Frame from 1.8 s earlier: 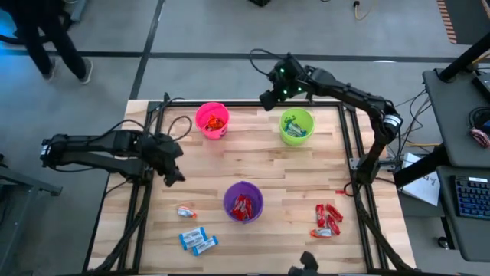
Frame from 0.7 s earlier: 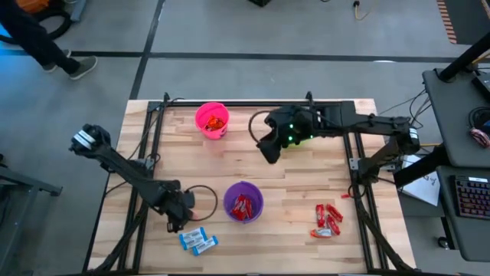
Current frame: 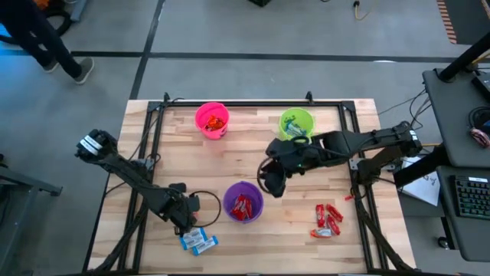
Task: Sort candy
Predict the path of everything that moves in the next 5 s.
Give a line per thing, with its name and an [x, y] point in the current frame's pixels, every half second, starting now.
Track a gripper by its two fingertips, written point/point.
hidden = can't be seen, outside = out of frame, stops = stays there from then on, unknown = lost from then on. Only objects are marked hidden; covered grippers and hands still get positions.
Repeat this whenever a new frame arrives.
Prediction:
orange and white candy: [189, 212] [199, 188] [203, 127] [207, 117] [211, 120] [214, 122] stops
robot's left gripper: [188, 210]/[188, 211] [202, 187]/[202, 187] [201, 122]/[201, 122] [208, 115]/[208, 115] [208, 115]/[209, 116] [205, 113]/[210, 116] [210, 118]/[213, 122] [217, 140]/[219, 146] [214, 158]/[216, 164] [208, 166]/[211, 172] [208, 166]/[211, 172]
robot's right gripper: [260, 175]/[262, 170] [258, 162]/[261, 157] [262, 117]/[265, 113] [271, 96]/[275, 92] [273, 94]/[277, 90] [275, 103]/[278, 100] [281, 138]/[285, 135] [289, 171]/[295, 167] [307, 200]/[315, 195] [315, 217]/[323, 213] [313, 216]/[321, 213]

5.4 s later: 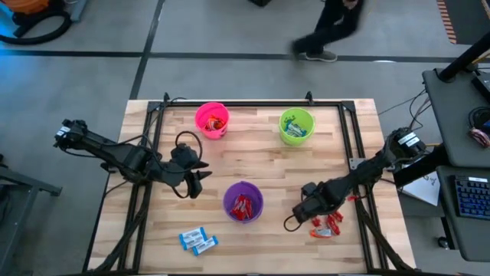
red candy: [315, 217] [284, 200] [259, 186] [247, 189] [240, 201] stops
blue and white candy bar: [194, 241] [194, 241] [194, 241] [194, 241] [194, 241] [194, 241] [194, 239] [192, 235] [194, 208] [209, 178] [221, 169]
robot's left gripper: [208, 166]/[211, 172] [203, 188]/[204, 194] [189, 222]/[187, 229] [185, 234]/[185, 242] [186, 239]/[185, 250] [191, 237]/[191, 249] [192, 240]/[192, 244] [185, 234]/[185, 235] [190, 215]/[190, 215] [210, 176]/[210, 176] [221, 171]/[221, 171]
robot's right gripper: [310, 213]/[311, 213] [278, 196]/[279, 195] [250, 186]/[251, 184] [246, 186]/[247, 182] [245, 188]/[248, 180] [246, 188]/[249, 180] [247, 188]/[250, 180] [247, 188]/[250, 180] [243, 188]/[246, 179] [233, 180]/[235, 171] [229, 166]/[232, 158]

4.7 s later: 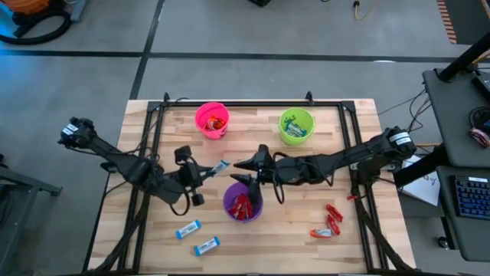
blue and white candy bar: [217, 169] [225, 168] [234, 160] [271, 140] [295, 129] [296, 130] hidden [296, 130] stops
robot's left gripper: [215, 170]/[215, 170] [223, 169]/[223, 169] [222, 166]/[224, 171] [212, 160]/[216, 170] [209, 161]/[213, 168] [207, 170]/[209, 176] [194, 186]/[196, 192] [196, 185]/[198, 191] stops
robot's right gripper: [231, 173]/[234, 165] [228, 166]/[230, 159] [230, 162]/[230, 162] [275, 121]/[275, 121] [296, 113]/[296, 113] [292, 117]/[297, 114] [284, 142]/[289, 139] [288, 188]/[293, 184] [318, 206]/[325, 202] [326, 211]/[332, 207] [328, 208]/[329, 207]

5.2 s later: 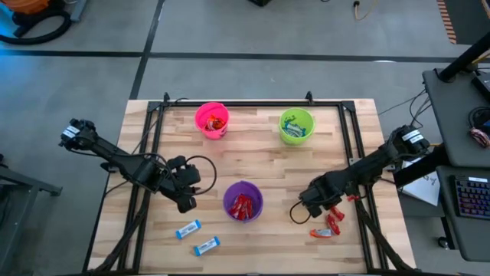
red candy: [335, 212] [303, 195] [259, 181] [243, 195] [238, 203] stops
robot's left gripper: [198, 182]/[200, 188] [198, 182]/[199, 188] [196, 186]/[198, 192] [188, 202]/[189, 208] [176, 221]/[177, 229] [182, 229]/[183, 242] [184, 224]/[186, 235] [186, 227]/[187, 232] [184, 223]/[184, 224] [185, 218]/[185, 221] [187, 222]/[188, 232]
robot's right gripper: [329, 206]/[329, 206] [293, 178]/[293, 178] [258, 177]/[259, 177] [245, 193]/[245, 192] [243, 193]/[246, 185] [244, 192]/[247, 183] [244, 192]/[247, 183] [243, 190]/[247, 181] [243, 187]/[246, 178] stops

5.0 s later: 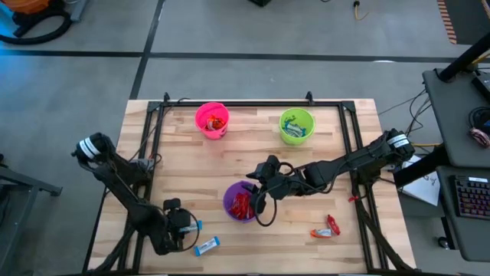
blue and white candy bar: [190, 227] [190, 226] [189, 221] [198, 181] [206, 142] [209, 114] [225, 114] [230, 100] [239, 98] [250, 92] [295, 120]
robot's left gripper: [187, 222]/[188, 232] [187, 225]/[188, 228] [187, 220]/[187, 220] [194, 191]/[194, 191] [205, 140]/[205, 140] [205, 111]/[205, 111] [225, 116]/[225, 116] [226, 101]/[226, 101] [234, 99]/[234, 99] [230, 94]/[232, 98] [215, 102]/[218, 107]
robot's right gripper: [242, 184]/[246, 176] [242, 181]/[246, 173] [239, 175]/[243, 167] [234, 163]/[238, 156] [237, 145]/[240, 140] [242, 140]/[245, 136] [240, 126]/[243, 121] [238, 98]/[243, 90] [233, 96]/[235, 92] [245, 87]/[245, 87] [293, 112]/[294, 111]

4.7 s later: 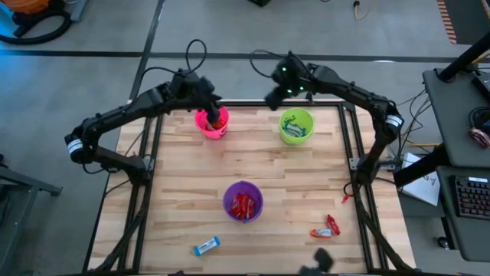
blue and white candy bar: [207, 246] [207, 246] [207, 246] [207, 246] [207, 246] [207, 246] [207, 246] [207, 246] [207, 243] [207, 237] [207, 232]
robot's left gripper: [222, 99]/[225, 103] [214, 102]/[217, 106] [207, 123]/[209, 127] [193, 172]/[193, 174] [195, 208]/[195, 210] [197, 242]/[196, 245] [200, 242]/[199, 250] [206, 244]/[204, 257] [205, 240]/[205, 250] [206, 237]/[206, 238] [203, 225]/[203, 226]
robot's right gripper: [269, 94]/[270, 94] [292, 112]/[294, 111] [288, 115]/[293, 111] [276, 133]/[282, 129] [269, 157]/[274, 152] [270, 175]/[276, 168] [271, 182]/[277, 175] [273, 187]/[279, 180] [274, 190]/[280, 183] [274, 190]/[281, 183] [267, 186]/[272, 177]

